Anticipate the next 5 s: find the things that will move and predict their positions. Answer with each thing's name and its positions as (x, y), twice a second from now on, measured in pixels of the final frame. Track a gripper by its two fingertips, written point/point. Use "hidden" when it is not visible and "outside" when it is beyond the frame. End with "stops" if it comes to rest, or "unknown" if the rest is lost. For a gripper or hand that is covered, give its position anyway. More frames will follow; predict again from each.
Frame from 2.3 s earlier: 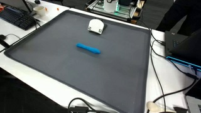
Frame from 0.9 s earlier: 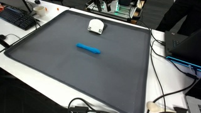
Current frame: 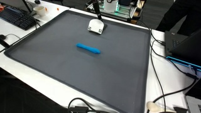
white dough scraper: (96, 26) (96, 26) (96, 27) (96, 27) (95, 26) (95, 26) (94, 25) (94, 24) (97, 29) (96, 38) (95, 44)
gripper: (100, 15)/(101, 19) (101, 16)/(100, 21) (101, 18)/(100, 23) (100, 20)/(99, 25) (99, 24)/(99, 26) (98, 25)/(98, 26) (97, 25)/(97, 25) (98, 22)/(98, 22) (101, 27)/(102, 28) (97, 33)/(98, 34) (97, 39)/(98, 39)

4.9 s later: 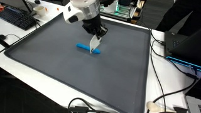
white dough scraper: (95, 42) (95, 45) (95, 47) (95, 49) (95, 49) (95, 49) (95, 50) (96, 50) (97, 49) (94, 47) (92, 45)
gripper: (97, 38)/(98, 38) (95, 40)/(96, 41) (95, 42)/(97, 43) (96, 43)/(97, 44) (96, 44)/(97, 44) (96, 44)/(97, 44) (96, 44)/(97, 44) (96, 44)/(98, 44) (97, 44)/(99, 44) (96, 40)/(97, 41) (91, 39)/(93, 39)

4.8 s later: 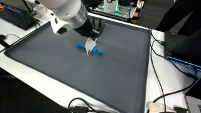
white dough scraper: (92, 45) (91, 45) (91, 46) (91, 46) (91, 47) (91, 48) (91, 48) (91, 48) (92, 48) (94, 49) (94, 48)
gripper: (92, 39)/(94, 39) (92, 39)/(93, 39) (92, 40)/(93, 40) (92, 41)/(93, 41) (92, 42)/(94, 42) (93, 42)/(94, 42) (93, 42)/(94, 43) (93, 45)/(95, 46) (93, 45)/(94, 45) (95, 45)/(96, 45) (96, 45)/(97, 45)

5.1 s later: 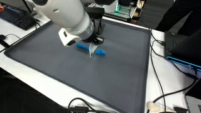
white dough scraper: (94, 48) (87, 44) (85, 44) (85, 44) (86, 45) (86, 46) (87, 46) (90, 46) (87, 44) (85, 43) (83, 43)
gripper: (95, 44)/(96, 44) (88, 41)/(89, 42) (87, 41)/(87, 41) (87, 42)/(88, 42) (87, 43)/(88, 43) (88, 44)/(88, 44) (89, 44)/(89, 44) (92, 44)/(92, 44) (89, 42)/(90, 42) (83, 39)/(84, 39) (82, 40)/(83, 40)

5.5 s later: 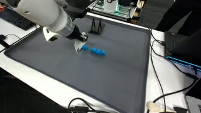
white dough scraper: (81, 42) (81, 43) (81, 43) (81, 44) (81, 41) (82, 39) (81, 34) (81, 25) (86, 20) (91, 17) (96, 17)
gripper: (83, 41)/(83, 41) (83, 41)/(84, 42) (83, 42)/(84, 42) (83, 42)/(84, 42) (87, 43)/(88, 43) (86, 41)/(86, 41) (85, 32)/(85, 32) (86, 27)/(86, 27) (91, 22)/(91, 23) (95, 19)/(95, 19) (100, 19)/(100, 19)

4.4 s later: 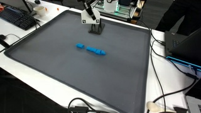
white dough scraper: (90, 17) (95, 17) (97, 19) (96, 22) (95, 24) (94, 26) stops
gripper: (95, 19)/(95, 19) (99, 19)/(99, 19) (100, 21)/(100, 22) (100, 25)/(100, 25) (99, 27)/(99, 27) (98, 28)/(98, 28) stops

